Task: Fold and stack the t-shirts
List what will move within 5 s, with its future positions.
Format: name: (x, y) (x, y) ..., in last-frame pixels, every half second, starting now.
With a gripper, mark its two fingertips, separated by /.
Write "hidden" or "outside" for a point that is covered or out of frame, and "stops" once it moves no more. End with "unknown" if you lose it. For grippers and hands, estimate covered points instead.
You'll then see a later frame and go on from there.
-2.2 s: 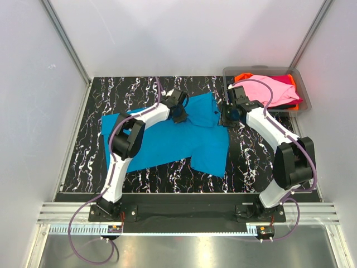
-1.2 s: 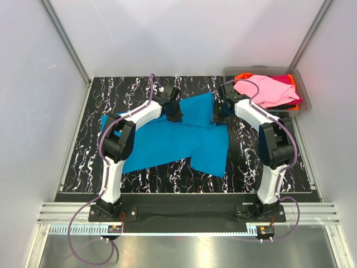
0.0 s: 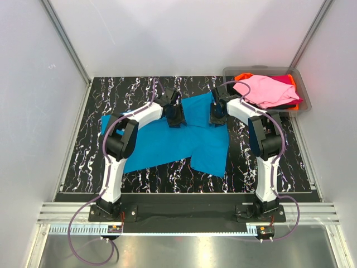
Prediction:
robot's left gripper: (180, 126)/(186, 124) (181, 125)/(181, 125) (181, 125)/(181, 125) (181, 126)/(181, 126) (181, 124)/(186, 122) (185, 123)/(185, 123) (184, 124)/(184, 124) (184, 125)/(184, 125) (179, 128)/(183, 126) (129, 114)/(134, 111) (115, 127)/(119, 123)
robot's right gripper: (210, 125)/(215, 126) (212, 125)/(212, 125) (212, 123)/(212, 123) (214, 119)/(214, 119) (214, 121)/(214, 121) (214, 121)/(214, 121) (215, 121)/(215, 121) (215, 122)/(215, 122) (216, 125)/(219, 125) (205, 99)/(214, 100) (202, 98)/(210, 99)

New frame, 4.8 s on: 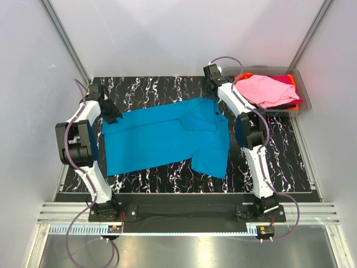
blue t-shirt: (172, 138) (170, 135) (168, 130) stops
robot's left gripper: (118, 121)/(122, 118) (113, 121)/(117, 117) (111, 113)/(116, 109) (111, 134)/(117, 129) (107, 160)/(111, 155) (102, 166)/(106, 161) (104, 165)/(107, 160) (105, 163)/(105, 163) stops
robot's right gripper: (203, 97)/(211, 98) (199, 98)/(208, 99) (197, 93)/(207, 95) (198, 82)/(212, 85) (204, 132)/(217, 135) (214, 148)/(227, 153) (214, 148)/(227, 154) (218, 150)/(227, 155) (219, 154)/(224, 159) (218, 156)/(222, 160) (220, 159)/(220, 159)

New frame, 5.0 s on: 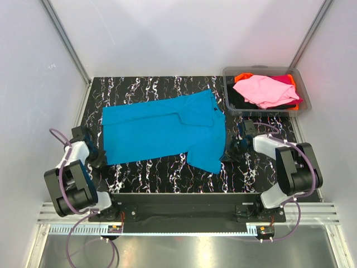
robot's left gripper: (106, 164)/(106, 164) (102, 167)/(102, 167) (100, 158)/(100, 158) (99, 141)/(99, 141) (101, 134)/(101, 134) (102, 131)/(102, 131) (103, 131)/(103, 131) (96, 132)/(103, 125) (108, 139)/(114, 133) (116, 143)/(121, 139) (116, 140)/(121, 136)
robot's right gripper: (220, 160)/(220, 160) (225, 162)/(225, 162) (223, 133)/(223, 133) (217, 114)/(217, 114) (216, 111)/(216, 111) (216, 110)/(216, 110) (215, 110)/(215, 110) (213, 101)/(218, 103) (192, 123)/(197, 123) (185, 126)/(187, 127) (180, 121)/(181, 122)

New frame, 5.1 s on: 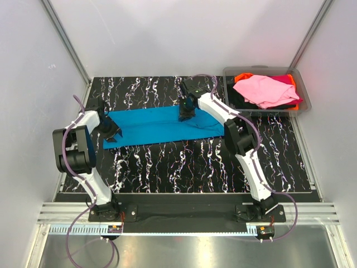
blue t-shirt: (166, 125) (166, 125) (166, 125) (166, 125) (167, 125) (168, 126) (169, 130) (168, 141) (167, 145) (162, 139) (163, 133)
robot's left gripper: (116, 141)/(121, 137) (118, 139)/(123, 135) (119, 142)/(124, 138) (118, 144)/(123, 140) (117, 145)/(122, 140) (127, 139)/(133, 135) (132, 145)/(138, 141) (145, 172)/(152, 168) (156, 180)/(165, 176) (151, 144)/(167, 141) (140, 157)/(156, 156)
robot's right gripper: (179, 120)/(181, 120) (181, 120)/(188, 121) (221, 124)/(230, 126) (220, 131)/(226, 132) (225, 130)/(232, 131) (217, 121)/(228, 124) (197, 119)/(205, 122) (195, 120)/(206, 124) (193, 124)/(205, 128) (179, 104)/(190, 106) (174, 90)/(189, 91)

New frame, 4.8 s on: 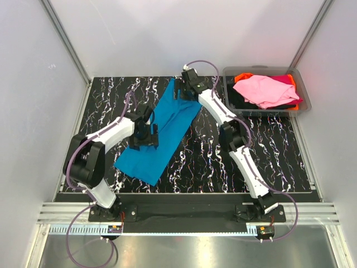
blue t-shirt: (160, 133) (170, 133) (186, 144) (186, 145) (185, 139) (185, 136) stops
robot's left gripper: (140, 149)/(155, 148) (155, 163)/(170, 160) (184, 178)/(197, 174) (163, 160)/(176, 153) (153, 159)/(166, 152) (154, 158)/(167, 151) (155, 177)/(167, 172) (160, 185)/(169, 180) (164, 185)/(171, 181) stops
robot's right gripper: (174, 97)/(187, 98) (178, 80)/(194, 82) (181, 95)/(197, 94) (180, 110)/(194, 108) (177, 104)/(189, 103) (186, 90)/(199, 91) (193, 103)/(208, 105) (211, 168)/(221, 171) (213, 176)/(218, 179) (211, 178)/(216, 181) (211, 179)/(214, 182)

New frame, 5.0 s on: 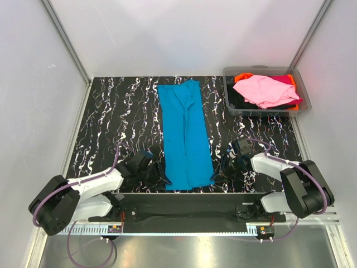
blue t-shirt: (185, 136) (185, 136) (185, 140) (186, 143) (185, 131) (185, 121) stops
robot's left gripper: (165, 188)/(171, 184) (167, 188)/(167, 188) (164, 192)/(164, 192) (166, 194)/(166, 194) (169, 133)/(169, 133) (166, 124)/(166, 124) (165, 120)/(165, 120) (161, 120)/(165, 116) (158, 117)/(164, 112) (172, 140)/(176, 138) (169, 150)/(174, 148)
robot's right gripper: (211, 180)/(214, 182) (213, 181)/(213, 181) (212, 185)/(212, 185) (213, 189)/(213, 189) (213, 138)/(213, 138) (205, 119)/(205, 119) (205, 116)/(205, 116) (203, 113)/(205, 114) (209, 106)/(217, 110) (208, 135)/(208, 135) (209, 144)/(209, 144)

